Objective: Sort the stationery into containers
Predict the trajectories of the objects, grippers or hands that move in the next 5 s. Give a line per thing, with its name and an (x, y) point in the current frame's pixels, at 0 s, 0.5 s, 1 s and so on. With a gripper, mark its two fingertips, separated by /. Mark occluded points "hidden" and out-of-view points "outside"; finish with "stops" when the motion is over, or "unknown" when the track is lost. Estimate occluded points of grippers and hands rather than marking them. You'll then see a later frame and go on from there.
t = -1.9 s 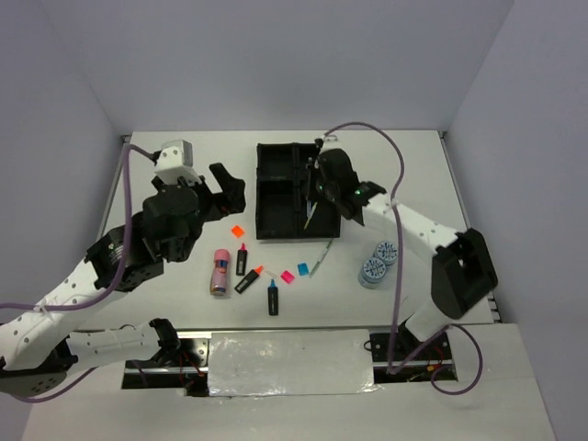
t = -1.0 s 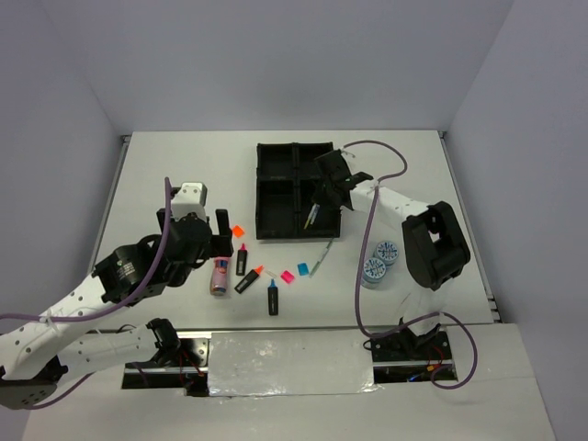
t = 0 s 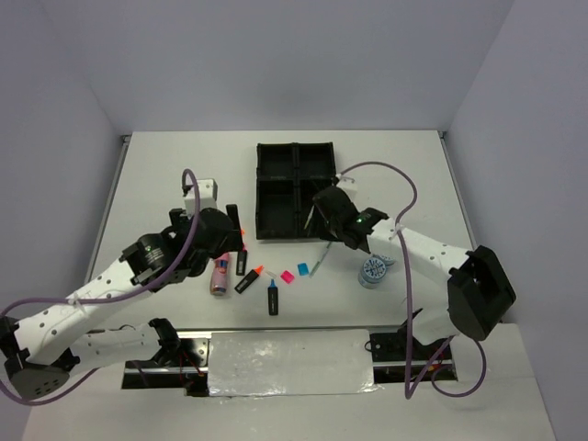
green pen: (321, 259) (321, 259) (322, 258) (329, 270) (336, 268) (343, 267) (343, 270) (341, 269) (340, 269) (338, 271) (305, 276)
clear pen cap: (270, 273) (270, 273) (270, 273) (270, 273) (270, 273) (270, 273) hidden hidden hidden hidden (281, 224)
robot's left gripper: (201, 233)/(237, 231) (217, 244)/(251, 244) (218, 247)/(251, 247) (221, 250)/(254, 250) (248, 257)/(277, 251) (263, 265)/(275, 259) (264, 272)/(274, 267) (266, 273)/(275, 269) (271, 274)/(276, 272) (273, 269)/(277, 268) (280, 235)/(283, 234)
robot's right gripper: (312, 229)/(330, 232) (318, 253)/(332, 256) (321, 254)/(326, 256) (330, 264)/(330, 264) (339, 261)/(339, 261) (345, 261)/(345, 261) (344, 267)/(344, 267) (342, 266)/(342, 266) (341, 266)/(341, 266) (341, 267)/(341, 267) (309, 269)/(309, 269)

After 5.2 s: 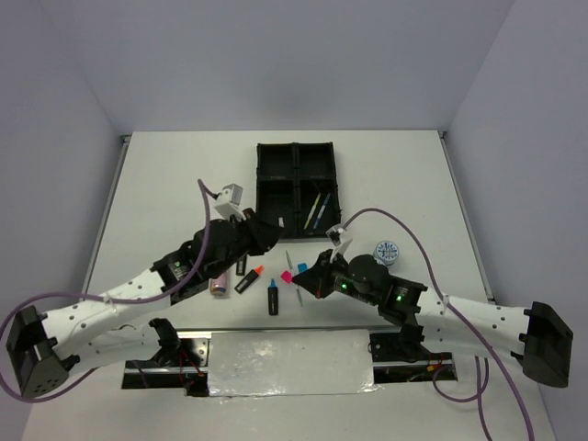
green pen: (294, 278) (287, 272) (285, 268) (288, 262) (290, 258) (289, 249) (287, 241) (287, 239) (286, 237) (283, 242) (281, 244)
clear pen cap: (281, 224) (277, 221) (279, 222) (282, 224) (285, 225) (286, 219) (285, 213) (284, 212) (284, 211) (281, 216) (279, 219)
robot's left gripper: (280, 229)/(283, 229) (277, 226)/(279, 227) (278, 227)/(280, 227) (282, 229)/(284, 229) (285, 231)/(287, 231) (286, 225)/(288, 226) (289, 218)/(292, 220) (286, 223)/(294, 230) (286, 227)/(289, 229) (282, 233)/(284, 236) (283, 234)/(285, 238)
robot's right gripper: (295, 276)/(295, 276) (286, 267)/(286, 267) (285, 266)/(285, 266) (287, 260)/(287, 260) (290, 256)/(290, 256) (290, 243)/(290, 243) (287, 236)/(287, 236) (287, 234)/(287, 234) (286, 234)/(286, 234) (277, 243)/(281, 238) (273, 246)/(274, 246)

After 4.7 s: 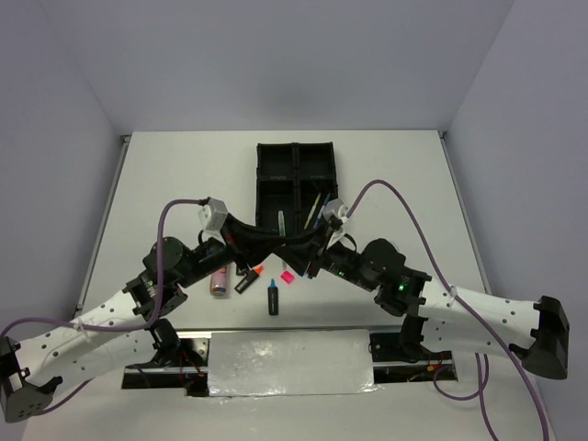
green pen: (283, 243) (280, 245) (278, 245) (278, 243) (276, 230) (276, 225) (308, 197) (319, 204) (317, 209) stops
clear pen cap: (281, 219) (278, 220) (276, 220) (276, 218) (272, 206) (276, 201) (314, 173) (327, 186) hidden hidden (324, 196)
robot's left gripper: (283, 234)/(285, 237) (274, 222)/(289, 243) (272, 201)/(289, 220) (284, 216)/(286, 217) (281, 198)/(283, 200) (276, 199)/(278, 200) (189, 200)/(223, 188) (165, 240)/(201, 236) (176, 238)/(212, 238) (211, 248)/(244, 248) (245, 287)/(277, 284)
robot's right gripper: (273, 248)/(278, 241) (273, 247)/(274, 245) (269, 251)/(270, 249) (271, 250)/(273, 248) (268, 228)/(269, 227) (263, 234)/(264, 232) (307, 196)/(309, 197) (320, 195)/(322, 196) (308, 194)/(321, 200) (299, 191)/(322, 196) (325, 219)/(350, 221)

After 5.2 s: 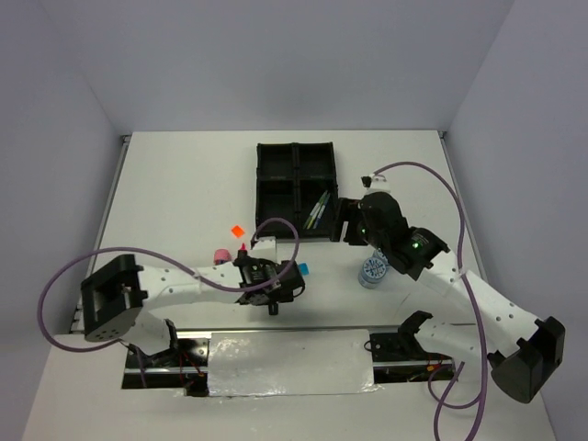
black highlighter with blue tip: (273, 298) (274, 297) (276, 295) (277, 294) hidden hidden hidden (236, 284) (242, 284) (244, 281) (252, 278)
robot's left gripper: (253, 296)/(283, 293) (263, 302)/(285, 302) (269, 299)/(281, 298) (273, 297)/(283, 297) (269, 299)/(280, 300) (257, 307)/(267, 308) (242, 280)/(253, 281) (233, 284)/(242, 289) (239, 287)/(248, 291) (238, 286)/(247, 291) (245, 282)/(254, 287)
robot's right gripper: (327, 227)/(351, 228) (329, 233)/(353, 233) (325, 240)/(347, 240) (321, 243)/(343, 242) (326, 241)/(346, 239) (327, 252)/(348, 250) (308, 256)/(331, 256) (298, 263)/(317, 262) (298, 266)/(313, 265) (300, 266)/(309, 265) (295, 248)/(304, 247)

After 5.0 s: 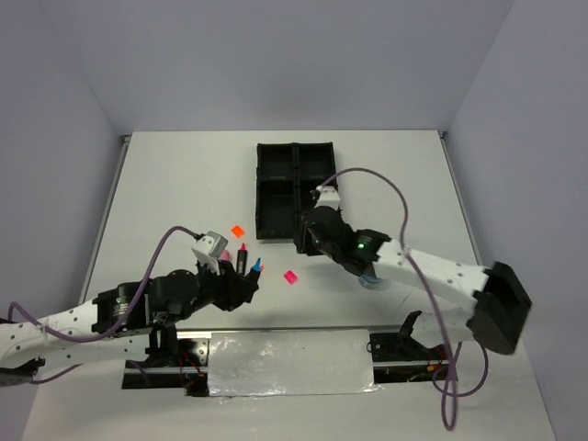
black highlighter with blue tip: (253, 277) (283, 278) (306, 280) (305, 283) (305, 282) (305, 280) (304, 276) (300, 266) (297, 252) (294, 244) (292, 244)
blue highlighter cap: hidden (313, 233) (320, 234) (311, 253) (311, 258) (311, 260) (308, 257) (303, 248) (305, 234) (303, 226) (299, 226)
robot's left gripper: (250, 281)/(258, 285) (293, 269)/(297, 276) (307, 276)/(308, 288) (309, 279)/(309, 291) (308, 278)/(309, 290) (305, 275)/(306, 287) (308, 272)/(309, 285) (302, 262)/(304, 275) (298, 244)/(304, 254) (294, 238)/(303, 248) (288, 232)/(301, 245)
robot's right gripper: (296, 239)/(305, 239) (317, 200)/(324, 197) (320, 230)/(320, 220) (309, 251)/(307, 238) (310, 254)/(307, 242) (312, 255)/(309, 243) (311, 254)/(309, 242) (309, 263)/(304, 236) (303, 235)/(312, 217) (288, 234)/(298, 223) (284, 229)/(288, 225)

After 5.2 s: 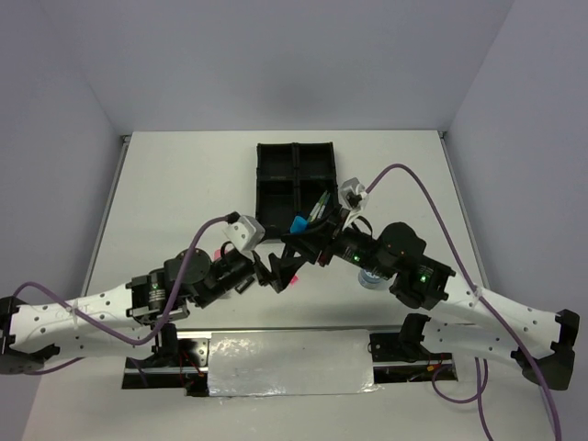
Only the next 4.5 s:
black highlighter with blue tip: (290, 244) (304, 271) (306, 278) (304, 275) (300, 268) (296, 268) stops
blue highlighter cap: (298, 226) (309, 252) (311, 259) (308, 257) (302, 252) (301, 253) (303, 259) (301, 257) stops
robot's left gripper: (280, 229)/(306, 257) (286, 259)/(294, 301) (311, 268)/(317, 299) (312, 272)/(314, 286) (309, 264)/(312, 272) (305, 273)/(307, 281) (308, 277)/(310, 285) (307, 275)/(309, 283) (307, 275)/(309, 282) (304, 268)/(306, 276)
robot's right gripper: (282, 235)/(286, 230) (295, 267)/(293, 259) (298, 277)/(295, 268) (295, 275)/(291, 266) (298, 289)/(286, 253) (291, 265)/(292, 229) (300, 276)/(294, 236) (299, 266)/(296, 241) (297, 255)/(296, 248) (294, 246)/(294, 240)

